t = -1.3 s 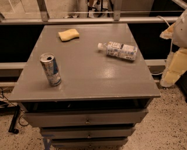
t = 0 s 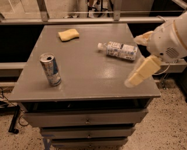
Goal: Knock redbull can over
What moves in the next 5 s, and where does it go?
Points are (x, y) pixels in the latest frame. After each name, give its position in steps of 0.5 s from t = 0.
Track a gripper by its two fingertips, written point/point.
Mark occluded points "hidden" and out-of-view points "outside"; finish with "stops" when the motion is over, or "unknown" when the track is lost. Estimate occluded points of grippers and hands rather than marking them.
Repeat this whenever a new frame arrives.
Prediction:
silver and blue Red Bull can: (51, 69) (51, 69) (51, 69) (51, 69) (51, 69) (51, 69) (51, 69) (50, 68) (51, 61) (56, 52) (59, 49)
white gripper with yellow fingers: (127, 85)/(134, 40) (101, 86)/(110, 42) (74, 87)/(86, 44) (71, 89)/(84, 46) (61, 91)/(75, 50) (53, 89)/(68, 51) (47, 84)/(63, 49) (42, 76)/(60, 44) (41, 60)/(63, 32) (51, 48)/(74, 23) (61, 45)/(84, 18)

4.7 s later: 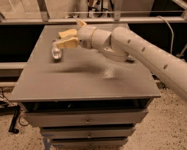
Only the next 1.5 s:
white gripper with yellow fingers: (54, 45)/(77, 20) (66, 45)/(87, 18) (81, 45)/(98, 15) (103, 51)/(117, 16)

